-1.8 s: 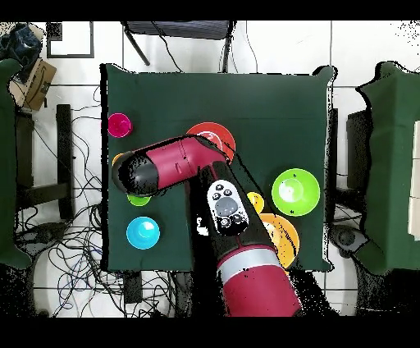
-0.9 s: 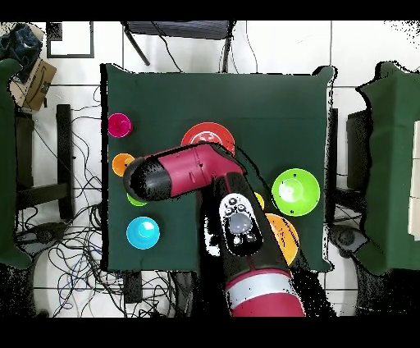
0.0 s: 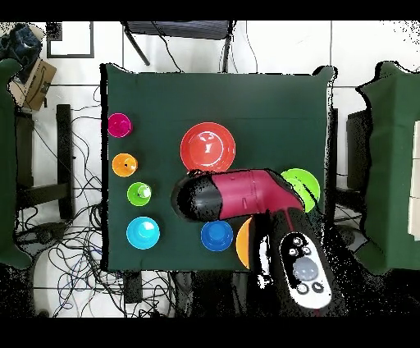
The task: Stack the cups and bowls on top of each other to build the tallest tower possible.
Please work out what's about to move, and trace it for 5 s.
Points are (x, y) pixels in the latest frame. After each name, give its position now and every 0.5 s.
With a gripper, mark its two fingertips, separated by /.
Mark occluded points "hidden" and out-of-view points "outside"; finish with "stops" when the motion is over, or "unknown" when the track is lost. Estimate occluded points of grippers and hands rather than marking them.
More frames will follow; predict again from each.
gripper: (207, 176)/(220, 182) (220, 175)/(233, 182) (231, 175)/(245, 181) (222, 175)/(236, 181) (221, 177)/(235, 183) (221, 182)/(234, 187) (229, 182)/(242, 187) (240, 176)/(253, 181) (241, 169)/(254, 173) (238, 166)/(250, 169) (238, 164)/(250, 168)

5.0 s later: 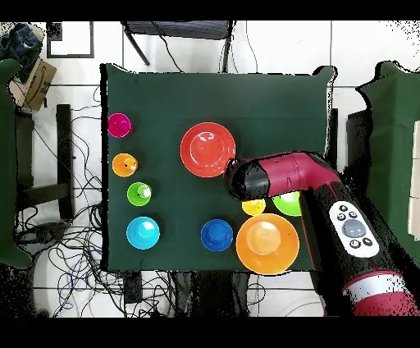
gripper: (238, 164)/(250, 168) (247, 166)/(260, 170) (254, 175)/(267, 179) (253, 180)/(265, 185) (250, 185)/(263, 189) (246, 189)/(258, 193) (240, 192)/(252, 196) (234, 196)/(246, 200) (233, 204)/(245, 207) (235, 208)/(246, 211) (236, 207)/(247, 210)

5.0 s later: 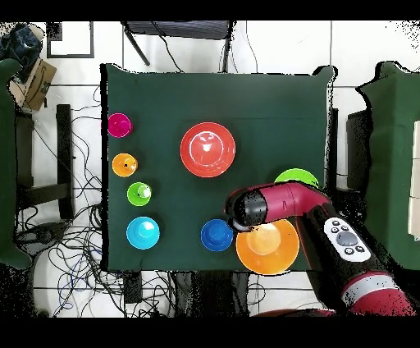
small yellow cup: hidden hidden hidden hidden hidden hidden hidden (262, 188) (256, 180) hidden hidden
gripper: (236, 206)/(247, 210) (238, 204)/(250, 207) (242, 195)/(248, 197) (247, 193)/(247, 193) (254, 190)/(254, 190) (260, 190)/(260, 190) (260, 188)/(260, 188) (254, 179)/(254, 179) (249, 172)/(249, 172) (246, 147)/(246, 147) (240, 139)/(240, 139)

